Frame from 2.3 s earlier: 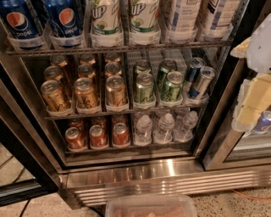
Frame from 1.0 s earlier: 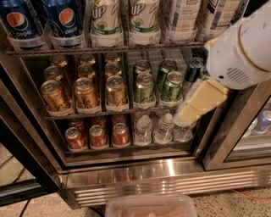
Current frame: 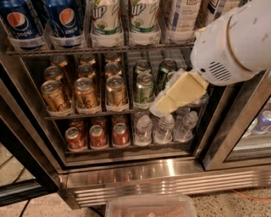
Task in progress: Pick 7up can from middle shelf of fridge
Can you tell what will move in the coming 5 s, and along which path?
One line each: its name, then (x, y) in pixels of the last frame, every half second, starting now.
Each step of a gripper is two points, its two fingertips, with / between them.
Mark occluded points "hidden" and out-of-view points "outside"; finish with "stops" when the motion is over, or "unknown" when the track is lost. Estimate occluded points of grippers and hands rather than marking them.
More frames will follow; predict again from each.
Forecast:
robot gripper: (155, 111)/(195, 36) (132, 91)/(186, 32) (119, 69)/(181, 24) (115, 60)/(180, 20) (108, 61)/(176, 18) (110, 68)/(177, 23) (109, 67)/(178, 21) (106, 63)/(179, 17) (103, 59)/(180, 12) (101, 53)/(176, 7) (100, 46)/(171, 3)

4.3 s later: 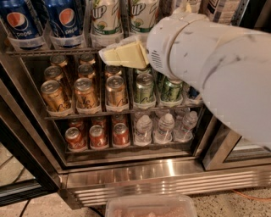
robot gripper: (102, 55)/(178, 8) (101, 48)/(173, 4) (102, 42)/(169, 3) (109, 35)/(163, 2) (115, 35)/(165, 3) (117, 36)/(170, 3) (117, 31)/(169, 2) (116, 27)/(167, 1) (116, 24)/(164, 1) (116, 21)/(160, 2) (118, 17)/(160, 1)

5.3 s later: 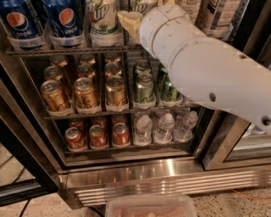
white 7up can: (143, 15) (144, 13) (145, 11) (145, 9) (145, 7) (146, 4) (150, 1) (162, 11) (167, 31) (167, 45) (163, 47)
robot gripper: (119, 14)/(160, 1) (121, 11)/(160, 1) (123, 9)/(158, 1) (123, 6)/(159, 1) (122, 3)/(159, 0) (123, 1)/(161, 0) (125, 0)/(165, 0) (136, 4)/(179, 1) (141, 17)/(186, 3) (141, 35)/(186, 14) (136, 37)/(182, 17)

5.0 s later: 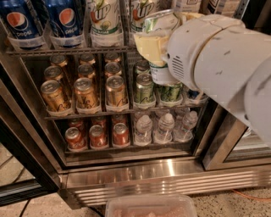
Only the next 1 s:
white 7up can: (163, 47) (139, 61) (115, 76)
robot gripper: (136, 37)/(182, 17) (111, 54)/(155, 31) (86, 70)/(128, 45)

